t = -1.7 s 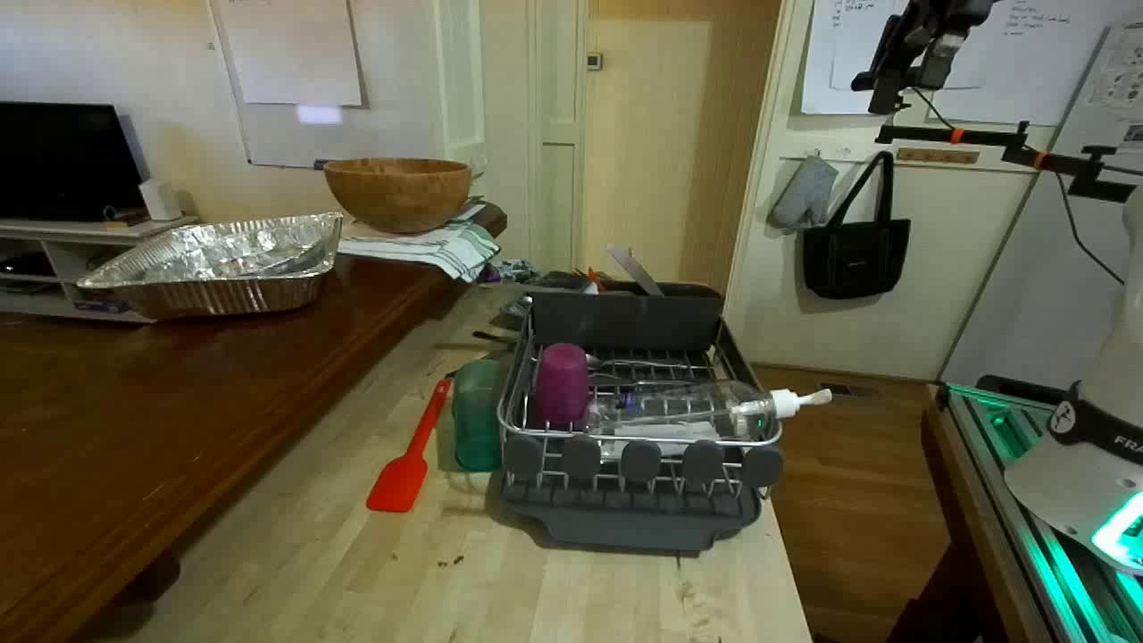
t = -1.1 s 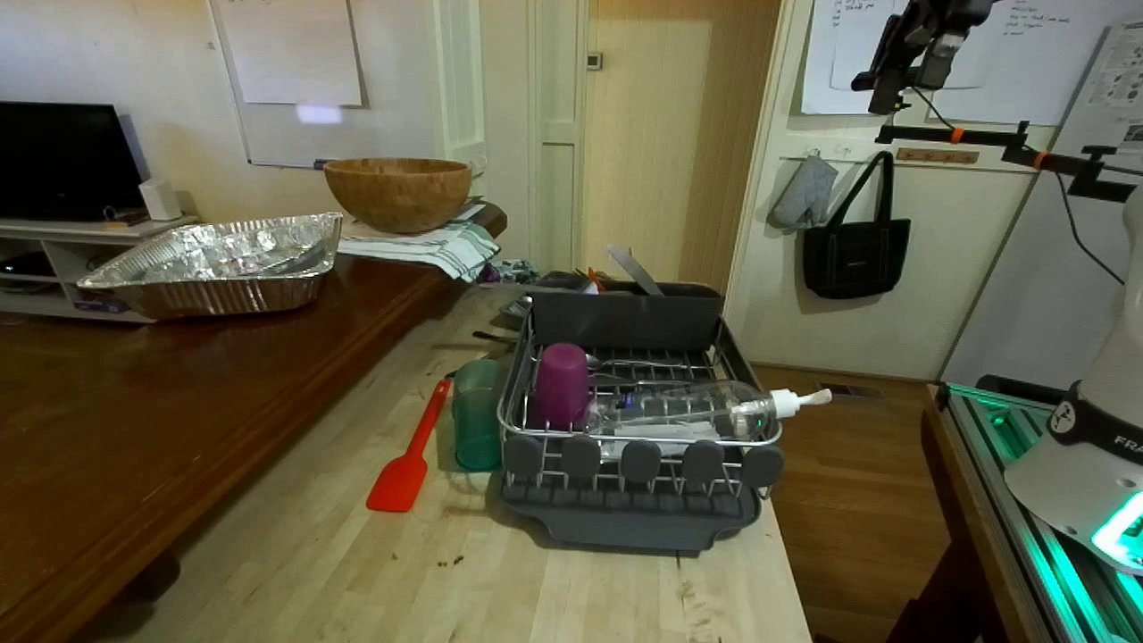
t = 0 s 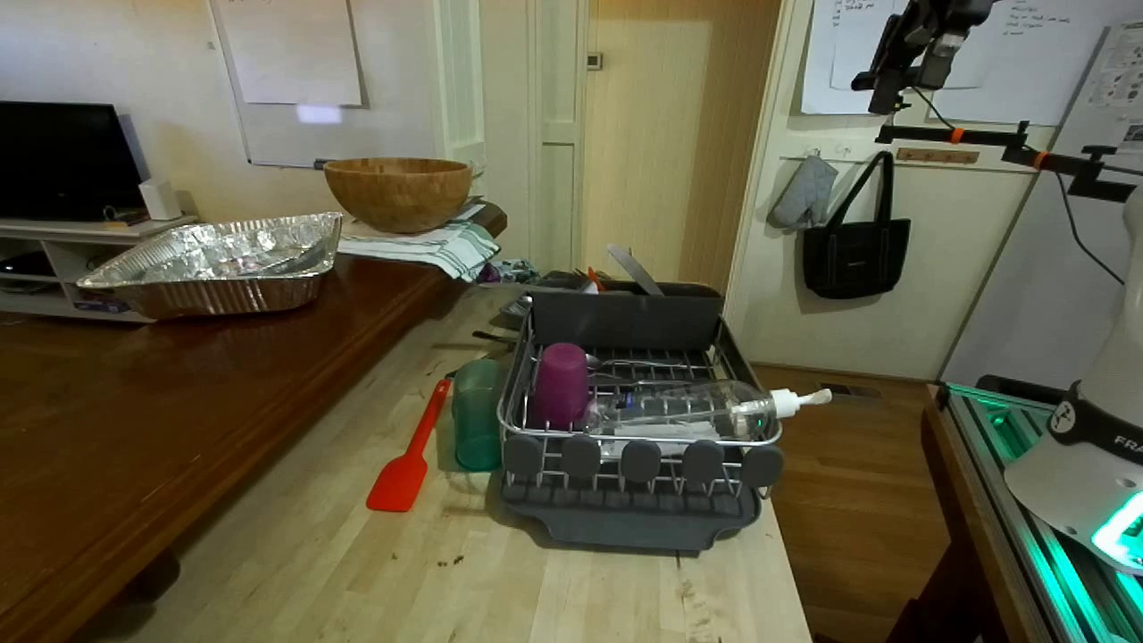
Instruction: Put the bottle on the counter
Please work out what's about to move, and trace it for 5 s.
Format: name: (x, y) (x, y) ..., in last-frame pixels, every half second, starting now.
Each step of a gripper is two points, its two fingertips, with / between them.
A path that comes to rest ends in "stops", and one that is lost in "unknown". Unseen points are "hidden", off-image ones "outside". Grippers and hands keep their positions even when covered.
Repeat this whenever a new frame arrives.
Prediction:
gripper: (876, 115)/(922, 94) (876, 115)/(922, 94) (876, 115)/(922, 94) (876, 115)/(922, 94) (876, 115)/(922, 94) (854, 150)/(888, 131) (801, 202)/(821, 184) (794, 215)/(814, 200) (783, 326)/(804, 330) (791, 366)/(811, 377) (780, 355)/(799, 369)

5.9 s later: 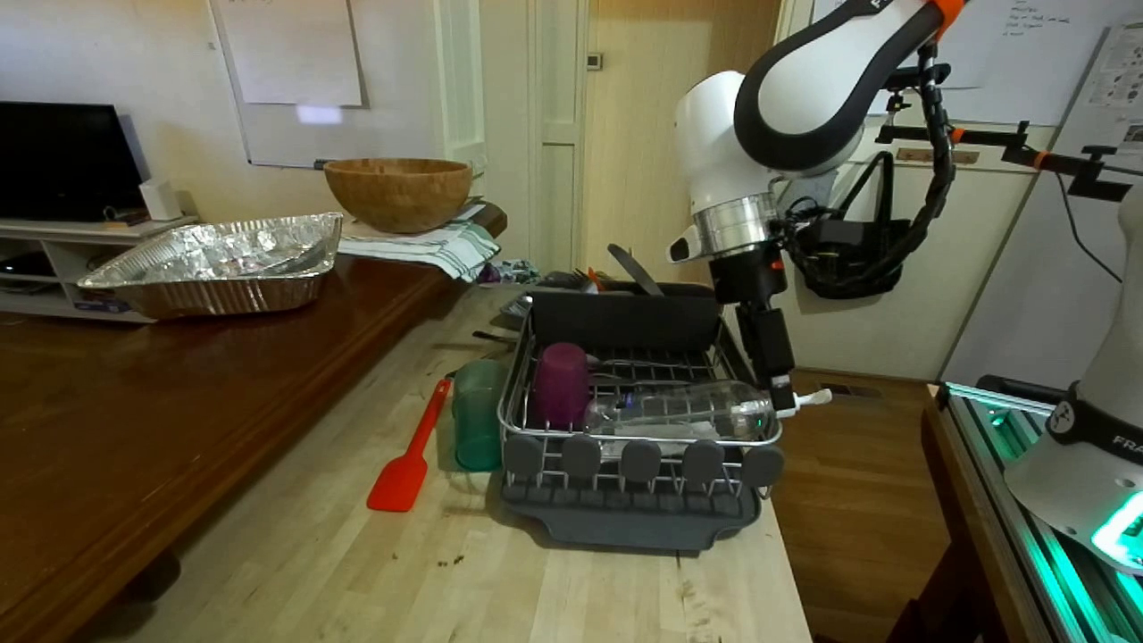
clear hand sanitizer pump bottle: (691, 414) (691, 414) (691, 414) (684, 391) (707, 382) (732, 374) (757, 366) stops
gripper: (768, 389)/(785, 408) (776, 407)/(787, 420) (777, 408)/(785, 418) (769, 358)/(781, 366) (769, 288)/(787, 294) (774, 238)/(798, 248) (771, 231)/(817, 247) (756, 245)/(816, 264) (776, 248)/(856, 269) (799, 231)/(880, 255) (777, 230)/(858, 251)

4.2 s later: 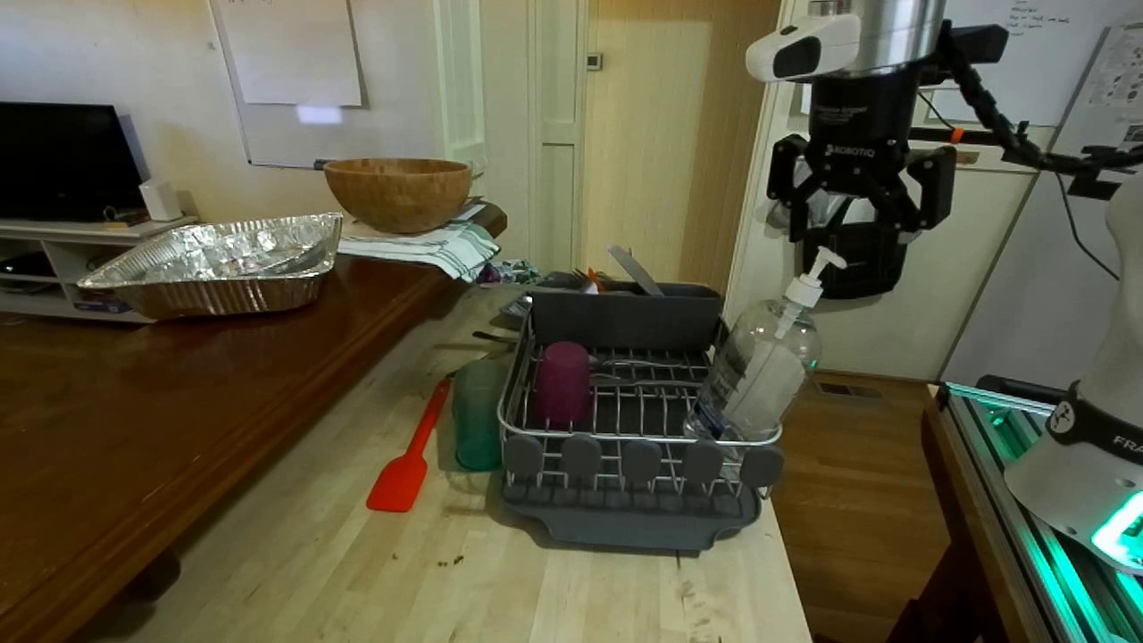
clear hand sanitizer pump bottle: (759, 368) (759, 368) (759, 368) (759, 368) (758, 368) (755, 367) (744, 334) (722, 256) (754, 196) stops
gripper: (799, 239)/(884, 262) (792, 229)/(871, 252) (766, 237)/(850, 256) (766, 267)/(850, 290) (749, 272)/(827, 300) (763, 288)/(801, 302) (767, 277)/(797, 288) (741, 167)/(771, 181) (768, 86)/(803, 96) stops

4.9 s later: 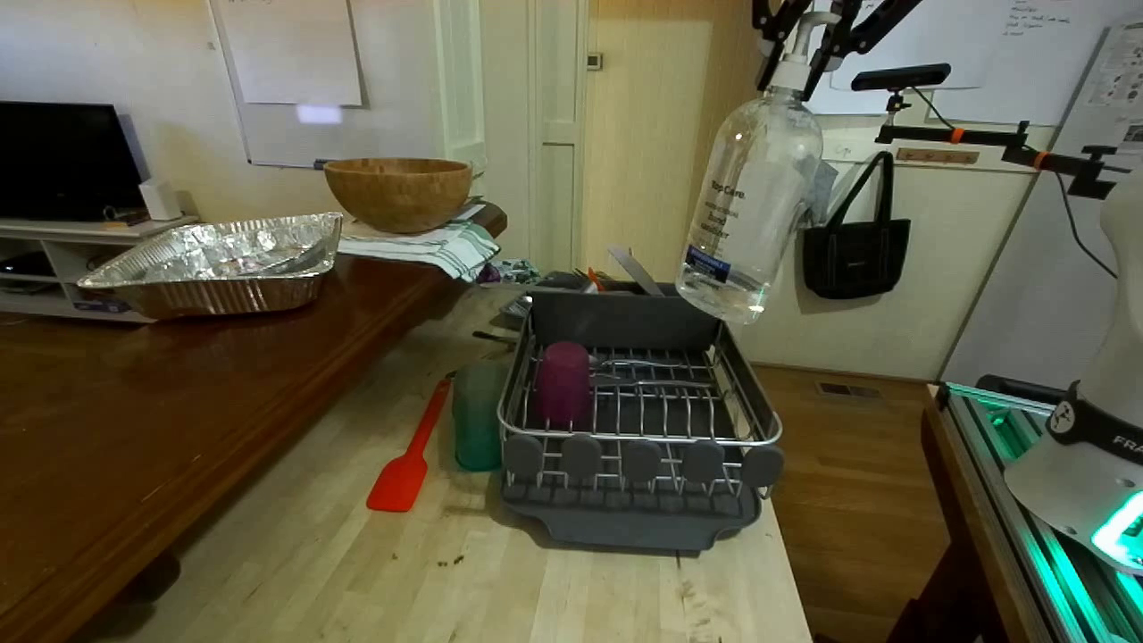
clear hand sanitizer pump bottle: (755, 189) (755, 189) (709, 152) (601, 66) (489, 37) (458, 47) (429, 74) (370, 122) (312, 121) (307, 215) (247, 340)
gripper: (761, 86)/(797, 95) (761, 86)/(797, 95) (738, 51)/(775, 62) outside outside outside outside outside outside (253, 44)/(307, 54) (169, 206)/(231, 203)

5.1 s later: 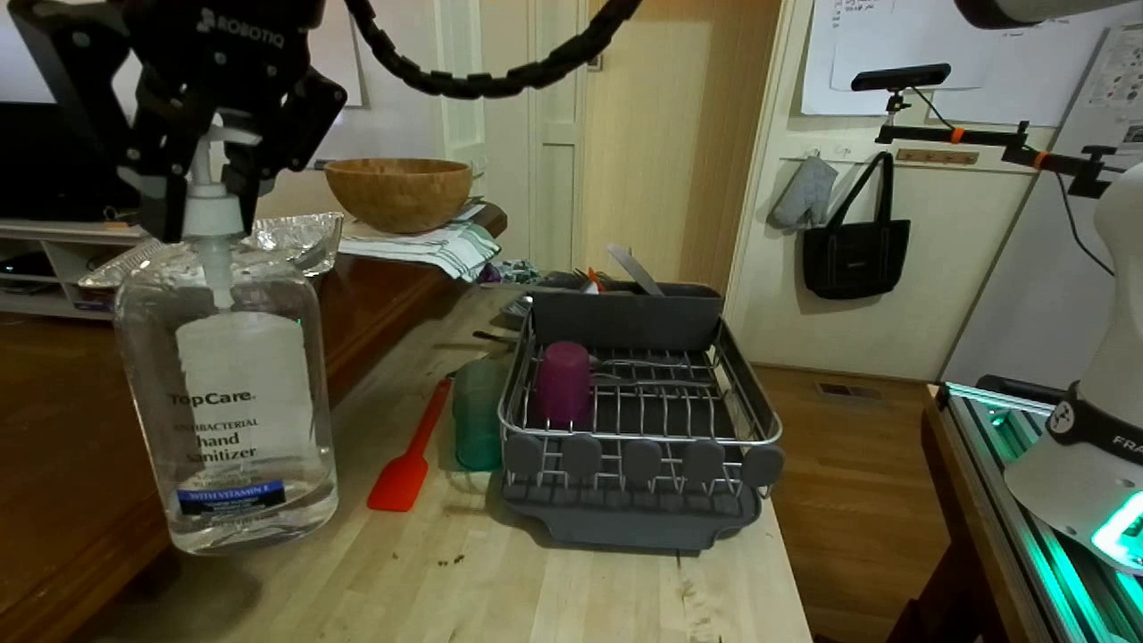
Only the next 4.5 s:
clear hand sanitizer pump bottle: (230, 373) (271, 413) (311, 454) (350, 490) (375, 474) (400, 458) (397, 467) (391, 477) (387, 500) (388, 515)
gripper: (166, 228)/(229, 223) (220, 274)/(275, 262) (267, 333)/(317, 319) (301, 383)/(348, 367) (348, 365)/(391, 348) (350, 364)/(393, 346) (356, 374)/(398, 356) (352, 385)/(392, 367) (339, 406)/(380, 389) (323, 426)/(399, 393)

